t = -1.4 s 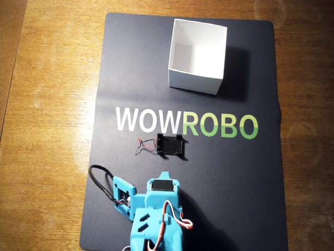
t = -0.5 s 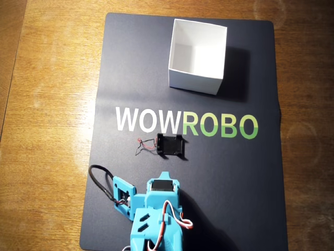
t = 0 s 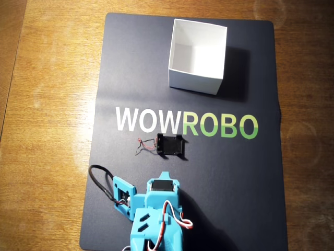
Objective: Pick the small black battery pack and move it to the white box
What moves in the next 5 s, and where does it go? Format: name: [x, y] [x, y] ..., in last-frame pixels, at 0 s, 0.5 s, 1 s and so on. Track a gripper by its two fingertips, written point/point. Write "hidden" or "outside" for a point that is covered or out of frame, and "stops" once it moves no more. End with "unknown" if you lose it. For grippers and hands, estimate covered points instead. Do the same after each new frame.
blue robot gripper: [165, 172]/[165, 176] [165, 172]/[165, 176] [165, 172]/[165, 176] [165, 172]/[165, 176] [165, 172]/[165, 176] [165, 172]/[165, 176] [165, 172]/[165, 176] [165, 172]/[165, 176] [165, 167]/[165, 171] [165, 153]/[165, 157] [166, 145]/[166, 149]

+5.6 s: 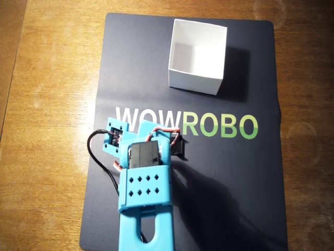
small black battery pack: [170, 145] [170, 145] [170, 145] [170, 145] [170, 145] [170, 145] [169, 144] [168, 145] [166, 145] [165, 144] [169, 97]
blue robot gripper: [158, 143]/[157, 149] [161, 133]/[157, 149] [164, 135]/[159, 151] [166, 136]/[160, 152] [166, 137]/[160, 153] [163, 137]/[158, 153] [162, 140]/[158, 155] [161, 146]/[158, 156] [160, 148]/[157, 155] [159, 148]/[157, 155] [166, 101]/[164, 107]

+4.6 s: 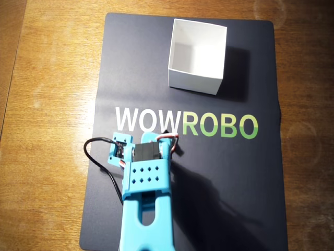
small black battery pack: [164, 144] [171, 86] [177, 28] [188, 11] [203, 22] [203, 27] hidden hidden hidden [201, 60] [201, 60]
blue robot gripper: [159, 149]/[157, 155] [168, 89]/[166, 96] [176, 30]/[175, 36] [187, 15]/[186, 21] [199, 29]/[198, 35] [199, 34]/[197, 40] [201, 24]/[199, 34] [204, 7]/[201, 23] [191, 35]/[186, 61] [173, 112]/[169, 138] [167, 154]/[167, 165]

